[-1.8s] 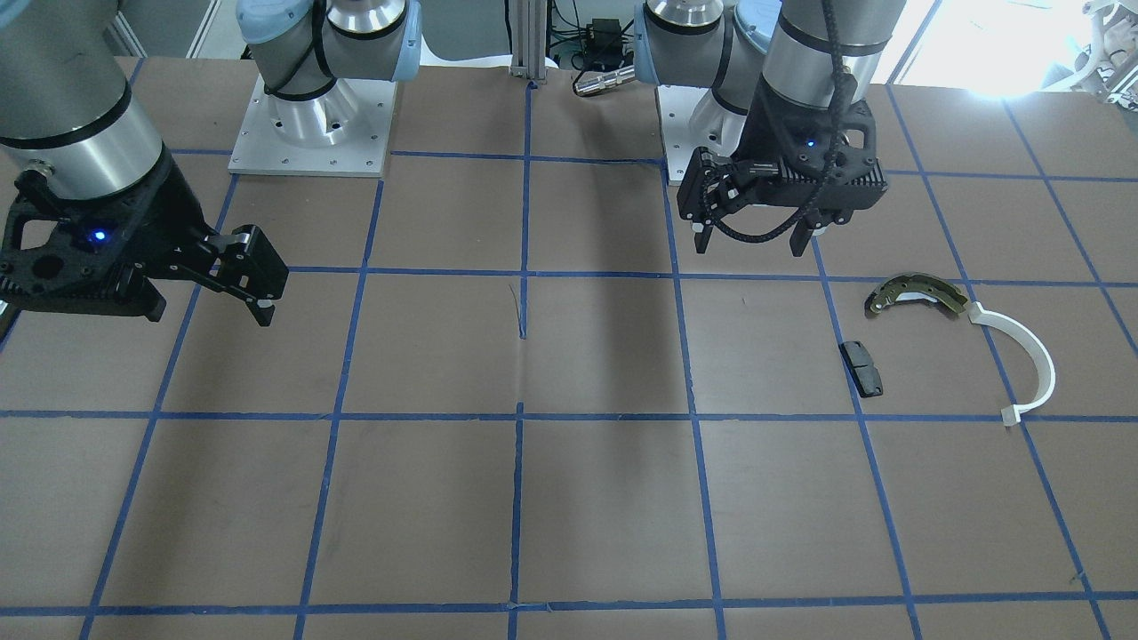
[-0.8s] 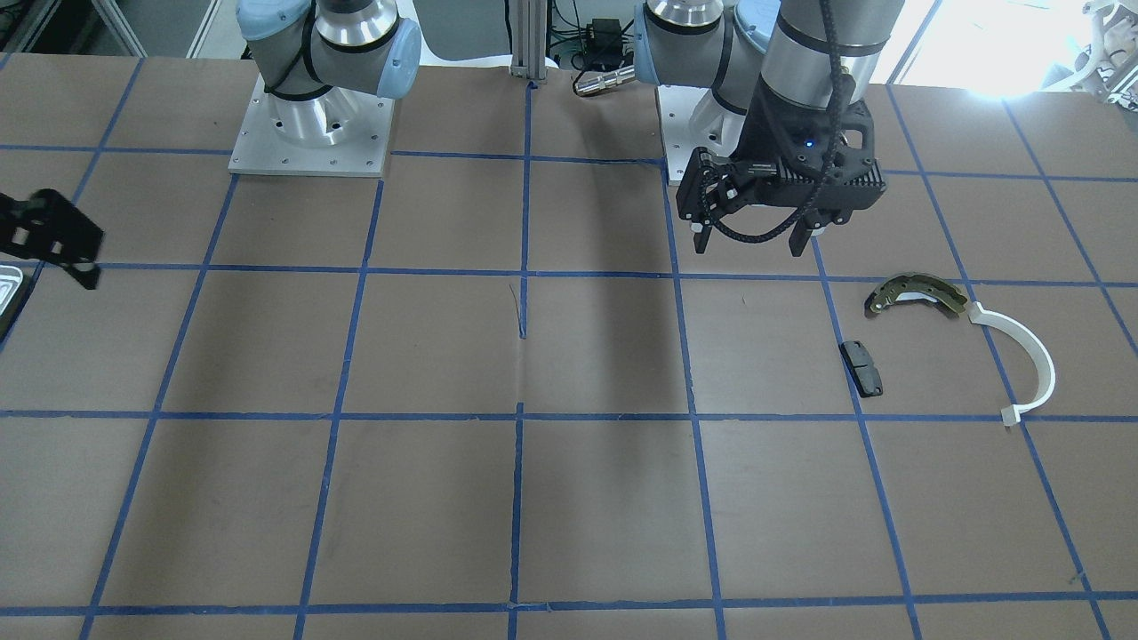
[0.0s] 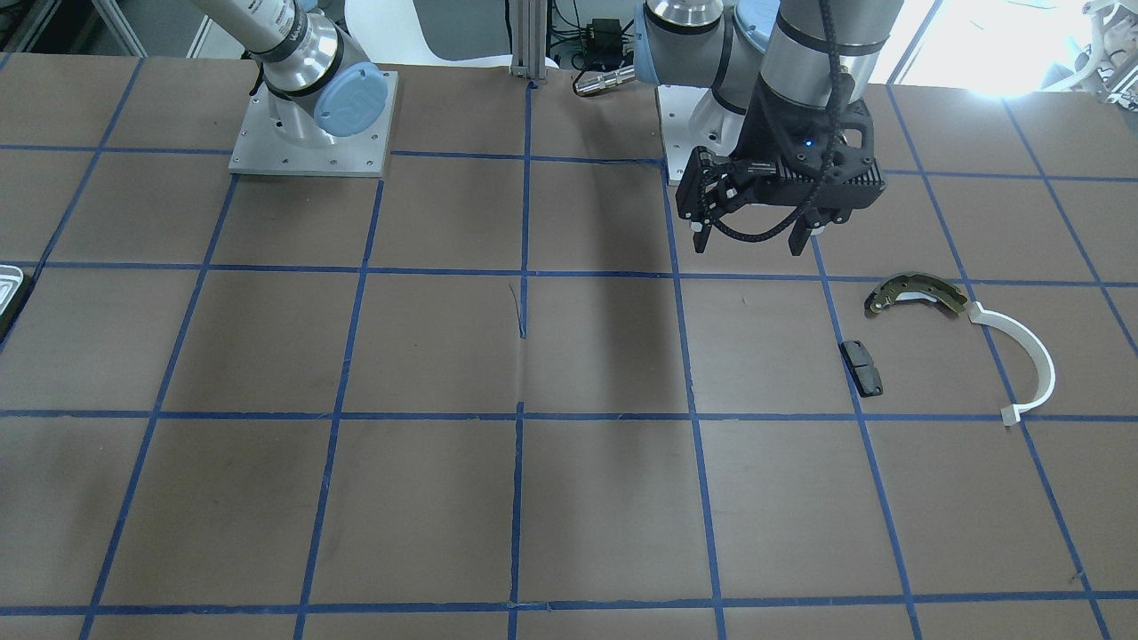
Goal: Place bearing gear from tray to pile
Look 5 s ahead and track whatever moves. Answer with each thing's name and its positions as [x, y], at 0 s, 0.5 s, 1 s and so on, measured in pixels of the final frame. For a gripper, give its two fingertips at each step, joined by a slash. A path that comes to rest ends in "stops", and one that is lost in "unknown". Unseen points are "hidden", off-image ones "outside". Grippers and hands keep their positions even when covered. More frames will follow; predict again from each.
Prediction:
robot's right gripper: outside outside outside outside outside outside outside outside [179, 372]/[159, 372] [394, 383]/[377, 380] [517, 391]/[502, 389]

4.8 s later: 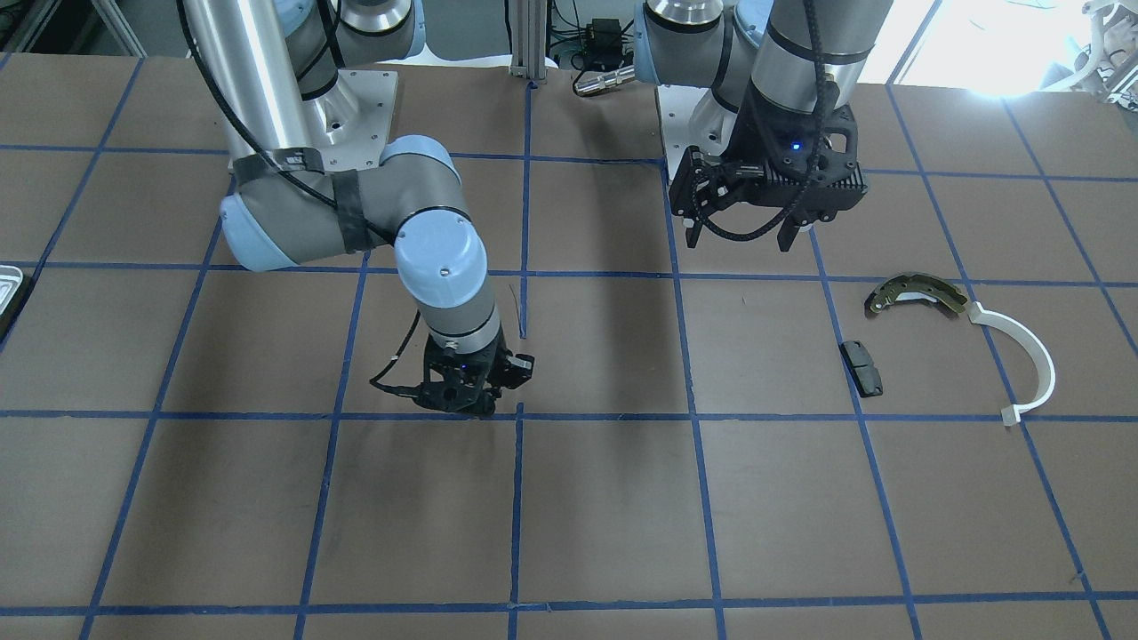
robot's left gripper: [776, 248]/[692, 244] [778, 251]/[694, 247] [775, 252]/[691, 248] [745, 262]/[664, 263] [634, 307]/[559, 310] [541, 364]/[474, 368] [530, 384]/[467, 386] [543, 388]/[481, 390] [555, 397]/[495, 400] [550, 404]/[498, 407] [530, 404]/[515, 405]
robot's right gripper: [492, 390]/[477, 388] [531, 397]/[513, 395] [482, 415]/[416, 406] [206, 383]/[126, 375] outside outside outside outside outside stops

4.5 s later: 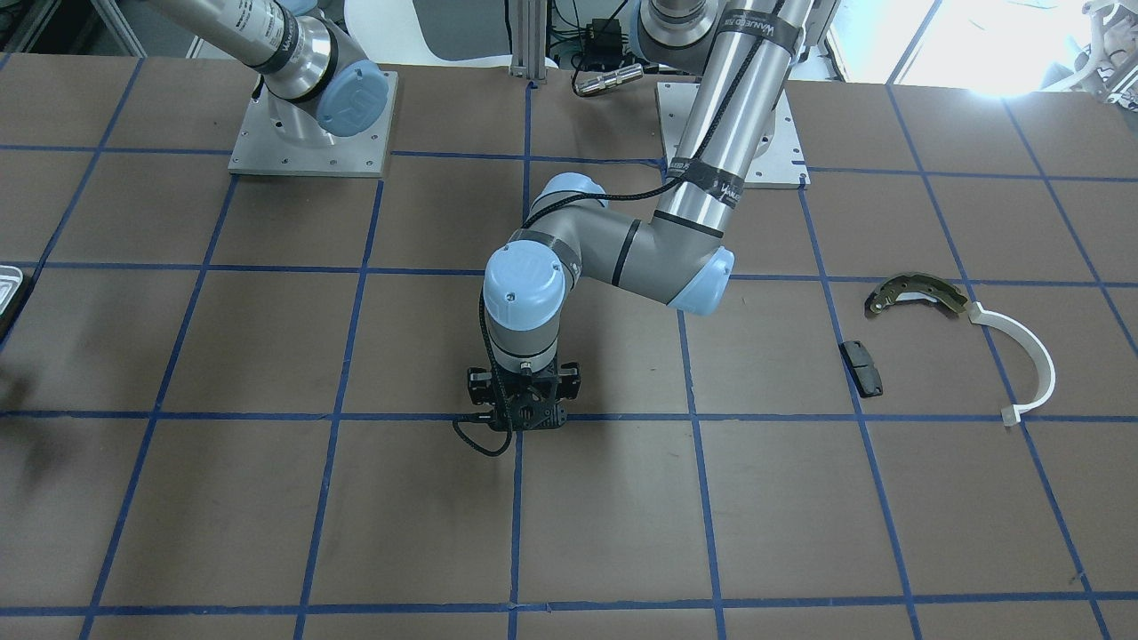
robot's left gripper: [548, 405]/[500, 407] [531, 404]/[515, 405] [574, 414]/[558, 414] [728, 418]/[710, 417] [906, 416]/[888, 413] [992, 400]/[975, 396] [965, 383]/[950, 380] [977, 376]/[933, 368] [996, 396]/[929, 383] [959, 404]/[890, 393] [911, 408]/[841, 399]
robot's right gripper: outside outside outside outside outside outside [69, 386]/[54, 396] [296, 389]/[281, 396] [491, 394]/[477, 397] [540, 401]/[527, 404] [521, 388]/[463, 401]

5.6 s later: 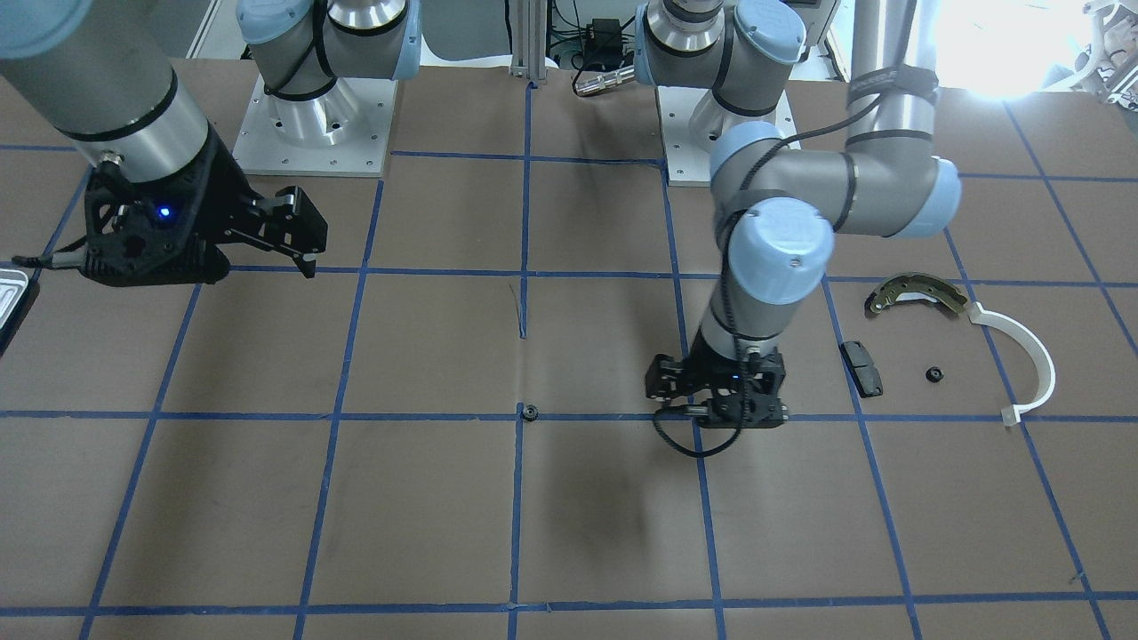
robot's left gripper: [744, 406]/[675, 405] [612, 387]/[547, 390] [575, 393]/[513, 395] [559, 409]/[498, 409] [549, 414]/[503, 414] [535, 412]/[519, 412] [588, 413]/[572, 412] [758, 425]/[740, 425] [886, 413]/[869, 410] [927, 384]/[911, 382] [917, 382]/[902, 380]
robot's right gripper: [315, 276]/[223, 281] [304, 249]/[217, 245] [297, 245]/[209, 240] [299, 243]/[211, 238] [298, 239]/[209, 235] [300, 219]/[213, 214] stops

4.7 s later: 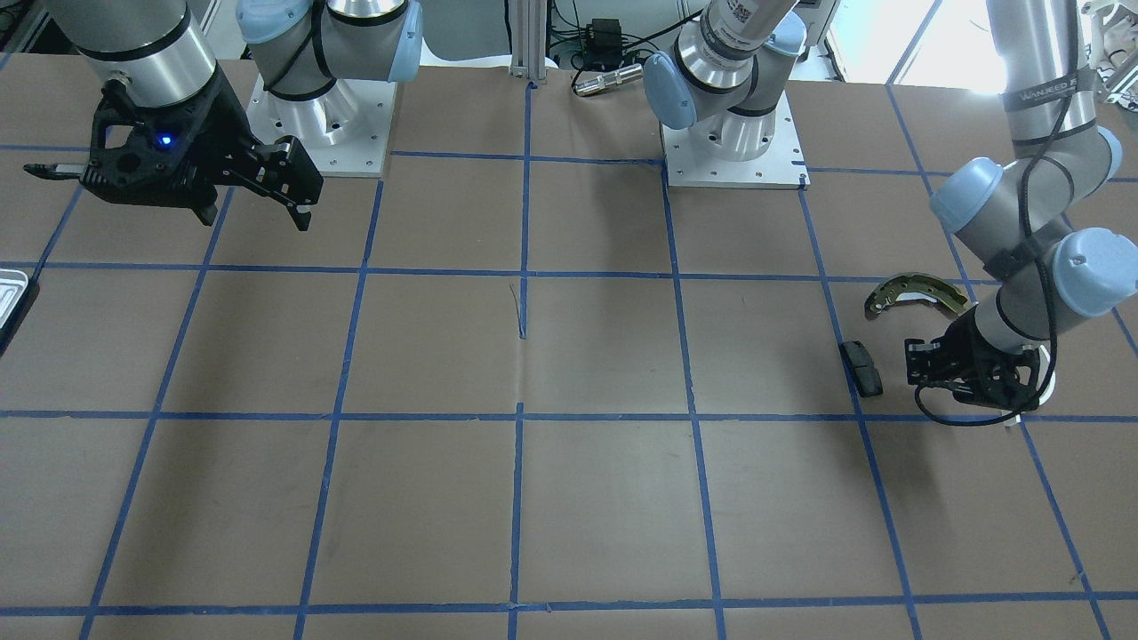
robot's left gripper: [924, 382]/[909, 380] [914, 381]/[900, 379] [917, 381]/[902, 379] [924, 379]/[909, 377] [927, 381]/[910, 379] [971, 381]/[911, 373] [933, 362]/[863, 359] [848, 293]/[765, 296] [843, 238]/[755, 240] [838, 229]/[750, 228] [848, 221]/[756, 216]

